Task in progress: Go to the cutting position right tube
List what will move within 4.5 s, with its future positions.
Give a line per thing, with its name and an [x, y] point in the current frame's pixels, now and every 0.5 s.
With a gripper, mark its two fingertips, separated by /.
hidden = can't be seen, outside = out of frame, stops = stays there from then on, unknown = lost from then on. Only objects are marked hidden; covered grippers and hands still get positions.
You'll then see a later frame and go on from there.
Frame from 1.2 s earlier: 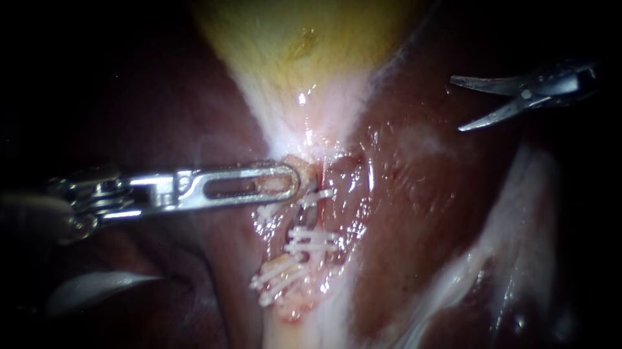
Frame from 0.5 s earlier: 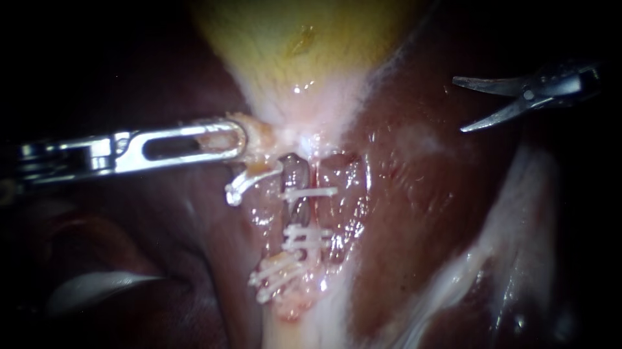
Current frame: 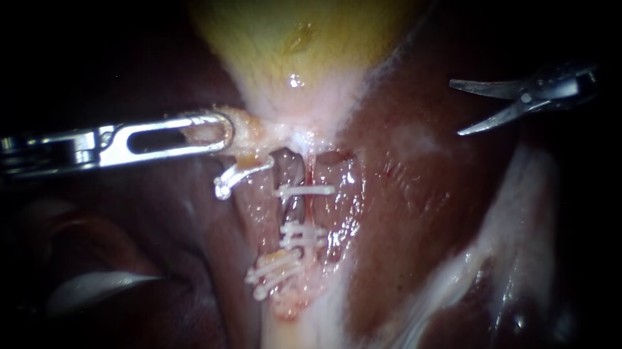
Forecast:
thin red tube with white clips: [310, 204] [310, 204] [310, 204] [310, 205] [309, 206] [307, 206] [303, 207] [298, 206] [289, 205] [279, 204]
right gripper: [449, 82]/[458, 134] [414, 119]/[410, 169] [366, 166]/[364, 212] [339, 189]/[334, 229] [325, 196]/[315, 229] [314, 200]/[302, 230] [301, 204]/[290, 235] [281, 208]/[274, 241] [260, 206]/[259, 240] [240, 204]/[244, 240]

